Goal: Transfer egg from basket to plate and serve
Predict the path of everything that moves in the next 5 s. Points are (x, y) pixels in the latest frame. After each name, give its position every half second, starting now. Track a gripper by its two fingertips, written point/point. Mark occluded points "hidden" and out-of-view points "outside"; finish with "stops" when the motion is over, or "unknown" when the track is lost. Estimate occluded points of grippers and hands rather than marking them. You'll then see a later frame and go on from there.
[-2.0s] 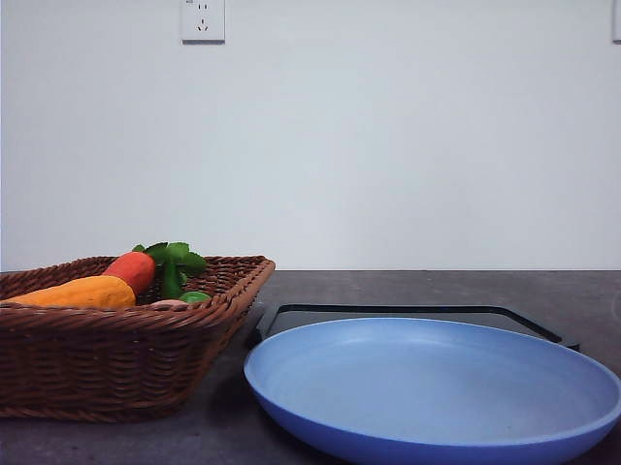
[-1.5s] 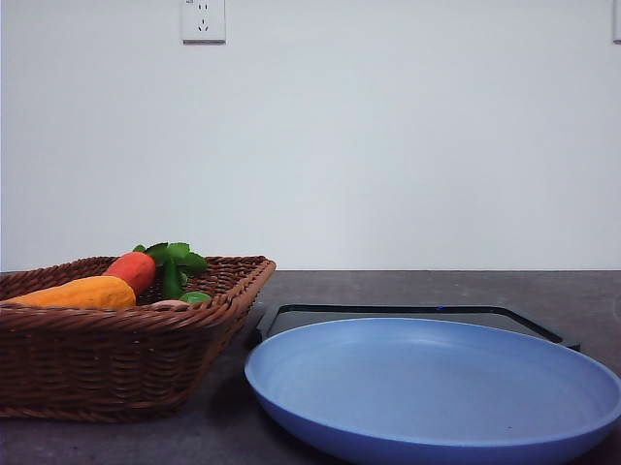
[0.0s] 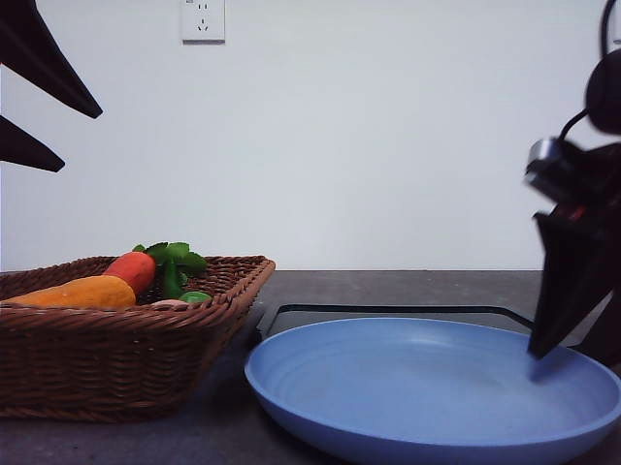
blue plate: (434, 392) (450, 382) (480, 336) (516, 277) (545, 230) (543, 246) (535, 262) (502, 253) (471, 253) (454, 277) (428, 291)
brown egg: (169, 325) (169, 325) hidden hidden hidden (207, 235) (282, 141) (348, 178) (396, 216) (428, 260) (425, 286)
left gripper: (99, 114)/(61, 168) (108, 104)/(61, 173) (134, 170)/(79, 224) (166, 265)/(104, 292) (186, 343)/(127, 348) (242, 239)/(197, 263) (320, 131)/(277, 174) (391, 182)/(340, 206) (444, 201)/(384, 214) outside outside
right gripper: (533, 355)/(560, 380) (556, 350)/(570, 364) outside outside outside outside outside outside (593, 245)/(602, 259) (560, 274)/(569, 286) (514, 290)/(522, 299)

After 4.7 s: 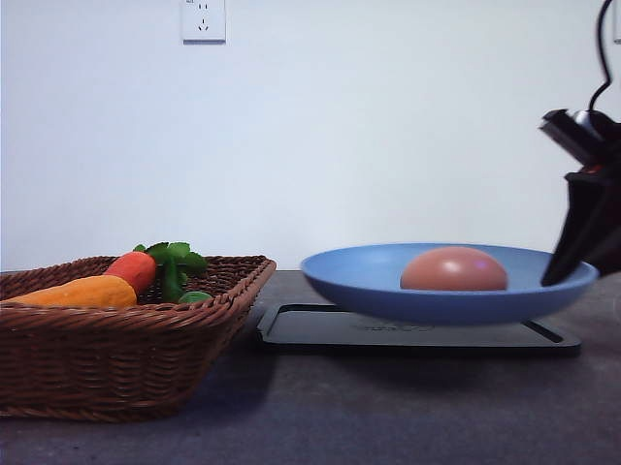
blue plate: (449, 284) (414, 295) (413, 310) stops
brown egg: (453, 280) (407, 290) (414, 307) (408, 309) stops
right gripper: (544, 284)/(553, 294) (494, 294)/(502, 301) (475, 299)/(509, 323) (541, 258)/(565, 274) (563, 134)/(605, 153) (577, 91)/(619, 113) (586, 104)/(619, 127) (596, 117)/(619, 142) (598, 120)/(619, 145) (598, 120)/(619, 145) outside

